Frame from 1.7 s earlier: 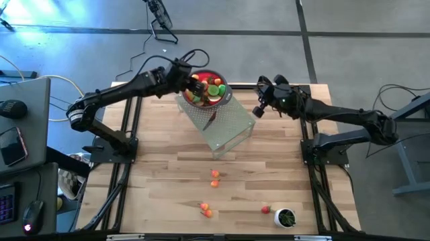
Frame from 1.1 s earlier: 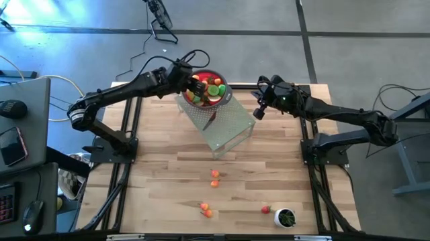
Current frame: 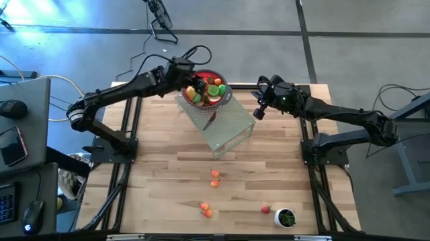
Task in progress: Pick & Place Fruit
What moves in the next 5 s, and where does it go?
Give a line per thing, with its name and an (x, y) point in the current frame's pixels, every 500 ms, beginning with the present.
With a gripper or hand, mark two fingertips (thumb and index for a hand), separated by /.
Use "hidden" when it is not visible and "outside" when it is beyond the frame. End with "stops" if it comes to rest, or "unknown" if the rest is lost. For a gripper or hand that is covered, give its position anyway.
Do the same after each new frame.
robot's left gripper: (195, 72)/(202, 77) (205, 75)/(209, 78) (206, 76)/(210, 79) (206, 76)/(210, 79) (206, 76)/(209, 79) (217, 95)/(219, 100) (222, 122)/(223, 128) (222, 140)/(222, 146) (219, 153)/(219, 159) stops
robot's right gripper: (251, 93)/(251, 93) (253, 96)/(253, 96) (253, 96)/(253, 96) (253, 96)/(253, 96) (252, 95)/(252, 95) (252, 95)/(252, 95) (251, 96)/(251, 96) (247, 102)/(247, 102) (247, 103)/(247, 103) (247, 103)/(247, 103) (243, 118)/(243, 118)

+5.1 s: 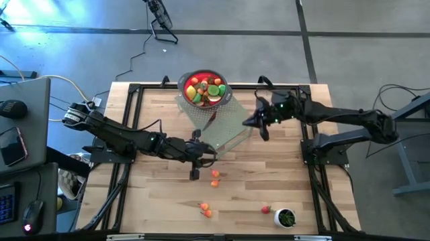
robot's left gripper: (217, 155)/(217, 160) (217, 155)/(217, 161) (220, 152)/(221, 158) (221, 152)/(221, 158) (216, 163)/(217, 168) (207, 185)/(207, 191) (212, 192)/(213, 198) (211, 183)/(212, 189) (204, 195)/(207, 199) (200, 198)/(203, 201) (199, 199)/(202, 202)
robot's right gripper: (242, 123)/(242, 123) (244, 154)/(244, 154) (244, 154)/(244, 154) (245, 155)/(245, 155) (249, 164)/(249, 164) (254, 173)/(254, 173) (254, 169)/(254, 169) (254, 170)/(254, 170) (255, 171)/(255, 171) (254, 168)/(254, 168) (256, 166)/(256, 166)

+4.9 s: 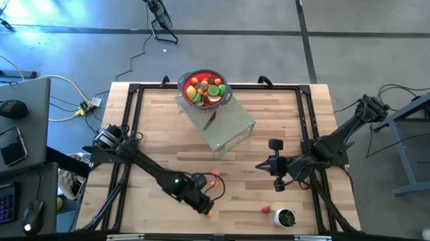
human hand: outside outside outside outside outside outside (370, 38)/(367, 36) (333, 46)/(328, 49) outside outside outside
robot's left gripper: (199, 199)/(202, 202) (199, 199)/(202, 202) (199, 199)/(202, 202) (200, 196)/(203, 200) (203, 198)/(206, 202) (210, 203)/(213, 207) (209, 201)/(212, 204) (204, 194)/(208, 197) (195, 194)/(207, 202) (195, 199)/(207, 206) (198, 199)/(210, 206)
robot's right gripper: (256, 167)/(256, 167) (257, 166)/(257, 166) (258, 165)/(258, 165) (272, 151)/(272, 151) (272, 149)/(272, 149) (272, 153)/(272, 153) stops

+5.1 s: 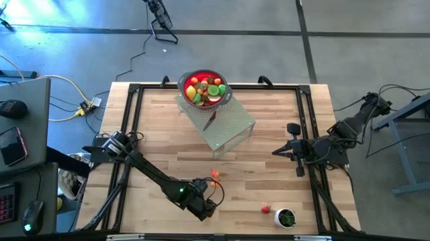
robot's left gripper: (197, 199)/(209, 206) (197, 201)/(209, 209) (197, 202)/(209, 208) (198, 201)/(207, 206) (198, 201)/(206, 205) (199, 201)/(205, 204) (200, 201)/(205, 203) (207, 205)/(213, 208) (207, 204)/(212, 207) (206, 195)/(211, 198) (204, 198)/(209, 202)

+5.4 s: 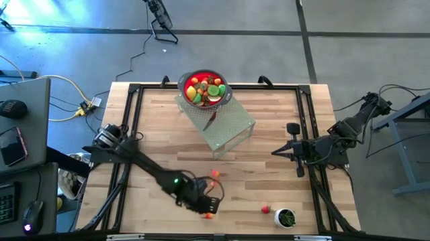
robot's left gripper: (203, 210)/(209, 211) (201, 208)/(206, 207) (202, 211)/(208, 210) (200, 209)/(205, 208) (200, 209)/(206, 208) (199, 208)/(205, 207) (199, 204)/(199, 204) (200, 199)/(200, 199) (203, 196)/(203, 196) (201, 204)/(201, 204) (198, 211)/(198, 211)

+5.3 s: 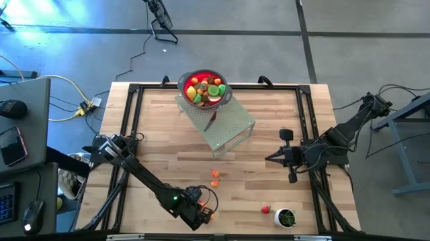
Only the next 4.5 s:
red-yellow cherry: (202, 204) hidden hidden hidden hidden (200, 183) stops
robot's left gripper: (199, 212)/(199, 212) (207, 205)/(207, 205) (210, 198)/(210, 198) (195, 183)/(195, 183) (193, 187)/(193, 187) (193, 190)/(193, 190) (194, 188)/(194, 188) (194, 186)/(195, 187) (196, 182)/(205, 189) (193, 179)/(203, 184)

